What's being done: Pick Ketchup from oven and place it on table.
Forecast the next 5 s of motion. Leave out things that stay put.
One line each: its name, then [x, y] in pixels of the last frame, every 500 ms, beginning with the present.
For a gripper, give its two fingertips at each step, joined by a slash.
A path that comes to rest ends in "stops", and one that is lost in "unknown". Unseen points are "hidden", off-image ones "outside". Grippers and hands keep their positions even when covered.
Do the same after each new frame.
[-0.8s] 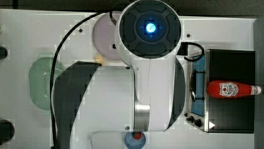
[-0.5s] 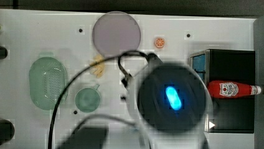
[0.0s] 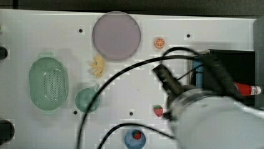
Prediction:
red ketchup bottle: [233, 89] [233, 89] [233, 89] [233, 89] [239, 84] [244, 80] [245, 71] [184, 47] [132, 54] [139, 73] [149, 80]
gripper: [184, 106]/[163, 76] [236, 102]/[229, 74] [249, 105]/[248, 81] [227, 100]/[228, 79] [222, 98]/[222, 82] [228, 97]/[228, 83] [245, 85]/[242, 64] [190, 63]/[178, 42] [122, 77]/[108, 65] [135, 91]/[125, 81] [146, 89]/[137, 79]

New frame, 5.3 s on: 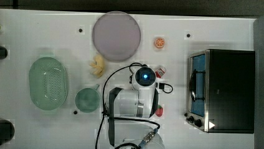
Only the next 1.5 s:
gripper: [146, 96]/[136, 83] [141, 95]/[129, 82] [142, 77]/[126, 58] [152, 78]/[130, 52]

